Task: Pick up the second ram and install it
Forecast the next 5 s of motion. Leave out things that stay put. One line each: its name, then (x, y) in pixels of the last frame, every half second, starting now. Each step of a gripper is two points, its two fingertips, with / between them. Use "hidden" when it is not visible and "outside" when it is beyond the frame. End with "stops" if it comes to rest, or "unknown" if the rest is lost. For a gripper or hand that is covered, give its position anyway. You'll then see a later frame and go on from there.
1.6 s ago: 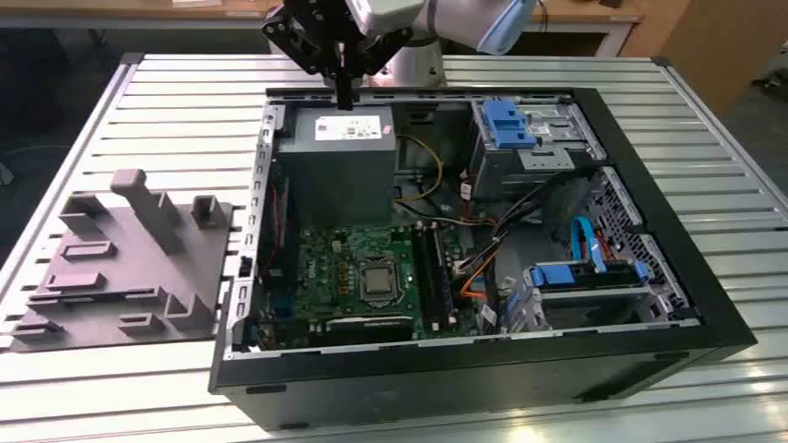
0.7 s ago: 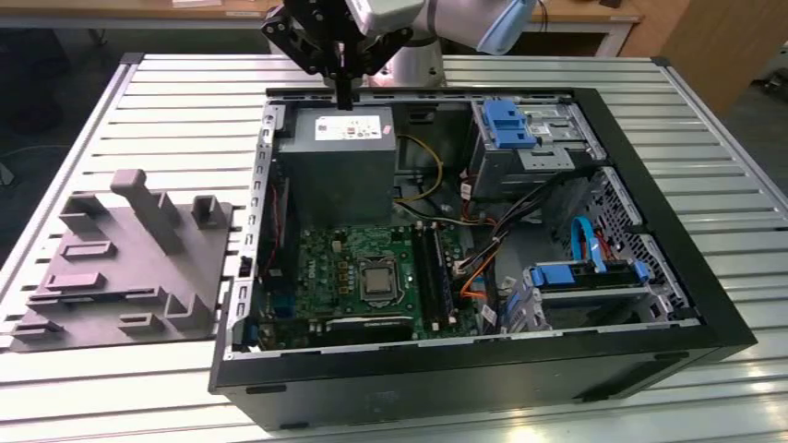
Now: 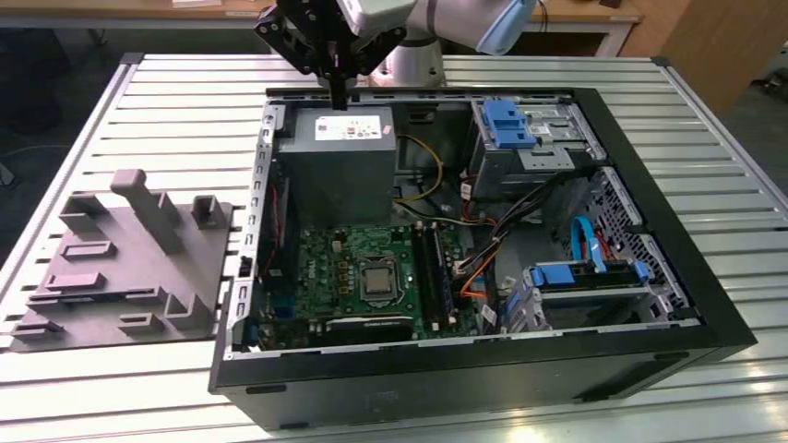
gripper: (342, 113)/(342, 113) (335, 113)/(335, 113) (326, 113)/(326, 113) (315, 114)/(315, 114) (305, 114)/(305, 114) (294, 114)/(294, 114) (283, 115)/(283, 115) (271, 115)/(270, 115) (257, 115)/(257, 115) (242, 116)/(242, 116) (227, 117)/(227, 117)

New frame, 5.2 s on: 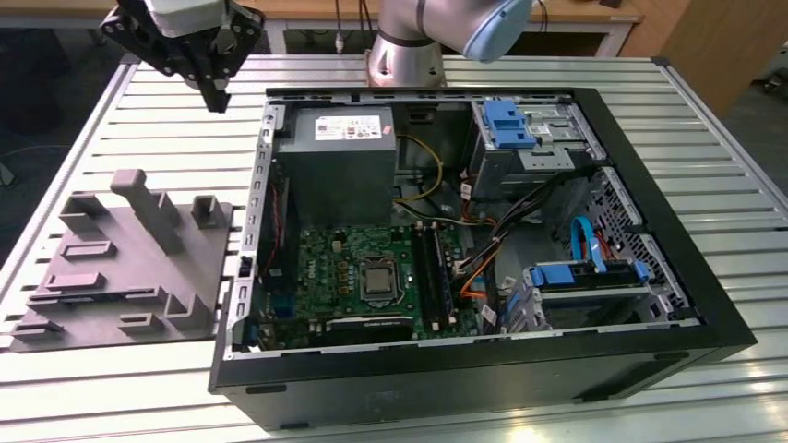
gripper: (221, 117)/(221, 117) (206, 117)/(206, 117) (192, 118)/(192, 118) (179, 119)/(179, 119) (163, 120)/(163, 120) (143, 121)/(143, 121) (126, 122)/(125, 122) (110, 123)/(109, 123) (94, 124)/(94, 124) (79, 125)/(79, 125) (69, 128)/(68, 128)

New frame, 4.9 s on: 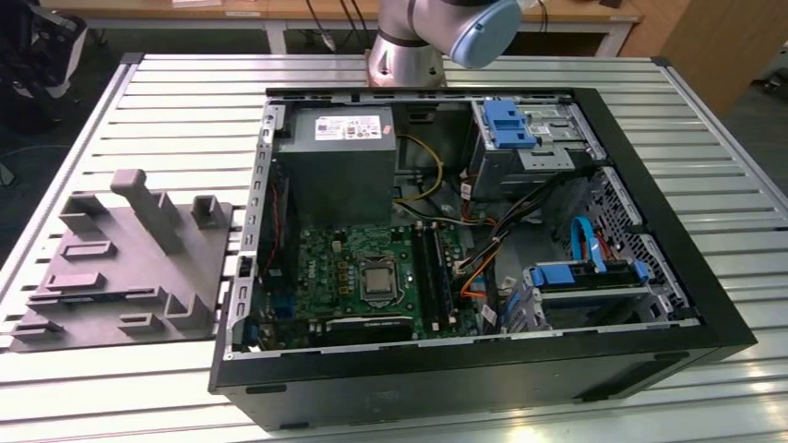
gripper: (71, 127)/(70, 127) (62, 132)/(62, 132) (57, 137)/(57, 137) (57, 137)/(57, 137) (55, 144)/(55, 144) (52, 154)/(52, 154) (50, 163)/(50, 163) (46, 169)/(46, 169) (41, 174)/(41, 174) (38, 180)/(38, 180) (33, 190)/(33, 190)

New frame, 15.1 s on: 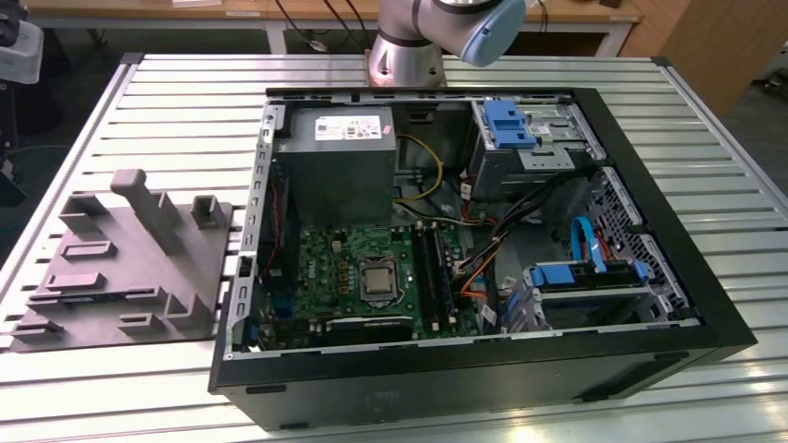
gripper: (18, 215)/(18, 215) (20, 217)/(19, 217) (20, 218)/(20, 219) (20, 218)/(20, 219) (23, 219)/(23, 219) (22, 222)/(21, 222) (21, 222)/(21, 222) (24, 225)/(24, 225) (28, 229)/(28, 229) (32, 232)/(32, 232) (35, 237)/(34, 237)

